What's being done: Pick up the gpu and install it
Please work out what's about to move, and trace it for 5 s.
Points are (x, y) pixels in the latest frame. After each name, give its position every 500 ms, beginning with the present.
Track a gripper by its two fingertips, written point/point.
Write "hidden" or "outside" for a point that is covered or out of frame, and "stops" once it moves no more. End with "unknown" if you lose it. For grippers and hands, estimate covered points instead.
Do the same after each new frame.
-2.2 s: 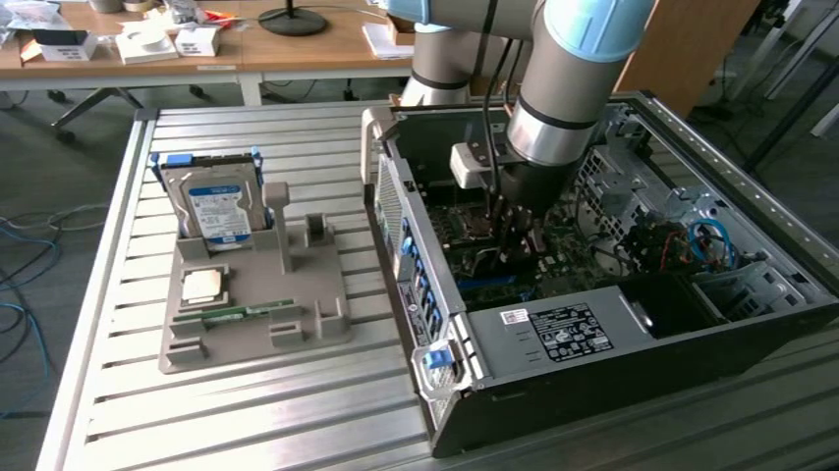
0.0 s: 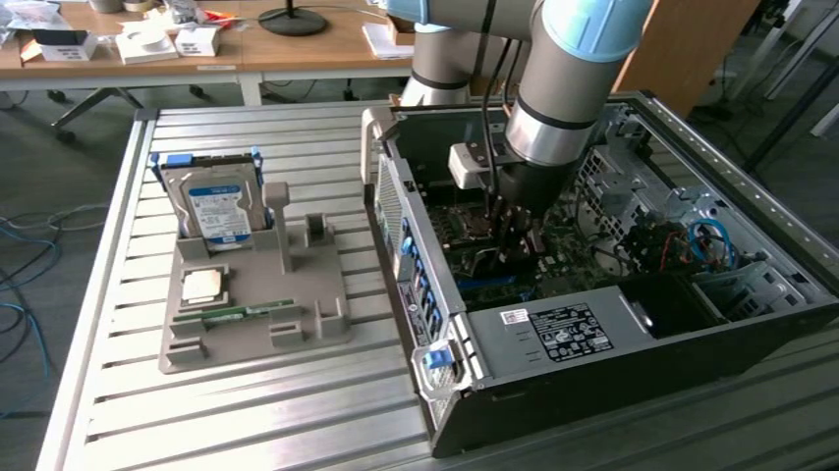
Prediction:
gripper: (492, 251)/(496, 262) (492, 251)/(496, 262) (490, 247)/(498, 265) (490, 247)/(499, 265) (492, 243)/(500, 261) (493, 237)/(502, 256) (496, 230)/(505, 248) (499, 222)/(508, 240) (501, 214)/(510, 233) (503, 208)/(513, 227) (505, 203)/(515, 222)

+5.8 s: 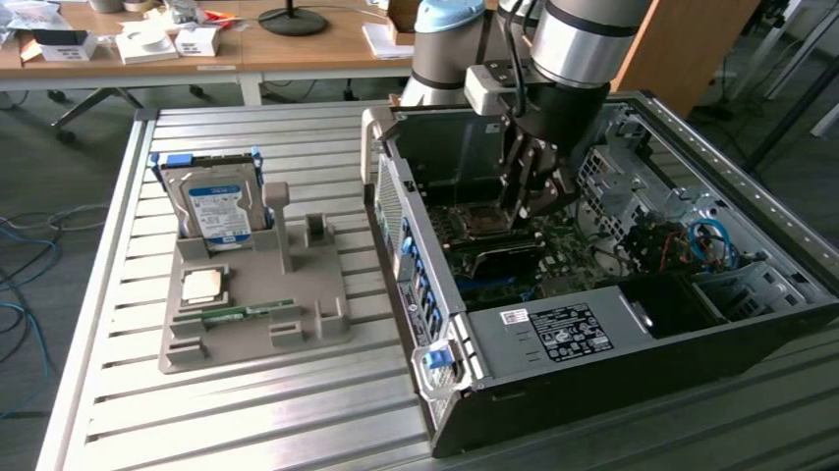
gripper: (506, 203)/(516, 222) (506, 203)/(516, 221) (506, 203)/(516, 221) (506, 203)/(516, 221) (508, 206)/(514, 219) (511, 212)/(511, 212) (511, 212)/(511, 212) (510, 213)/(511, 214) (509, 218)/(509, 219) stops

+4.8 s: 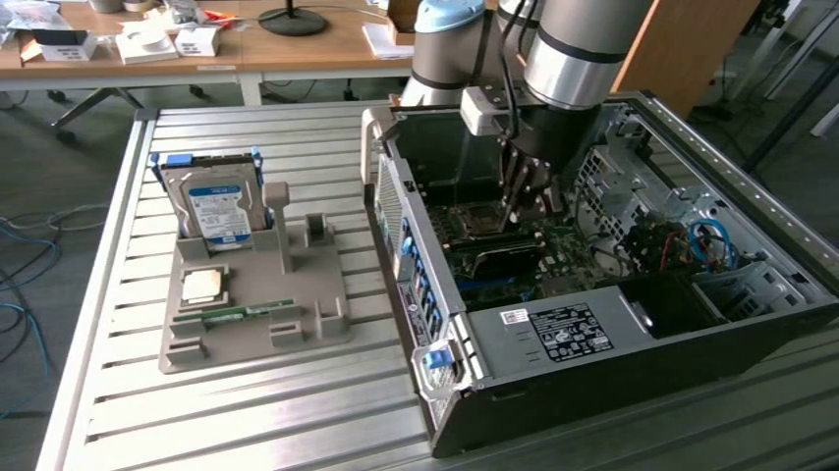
gripper: (507, 224)/(507, 224) (506, 224)/(506, 225) (503, 225)/(503, 226) (500, 228)/(500, 229) (498, 231)/(498, 231) (496, 233)/(497, 234) (495, 235)/(495, 236) (494, 236)/(494, 237) stops

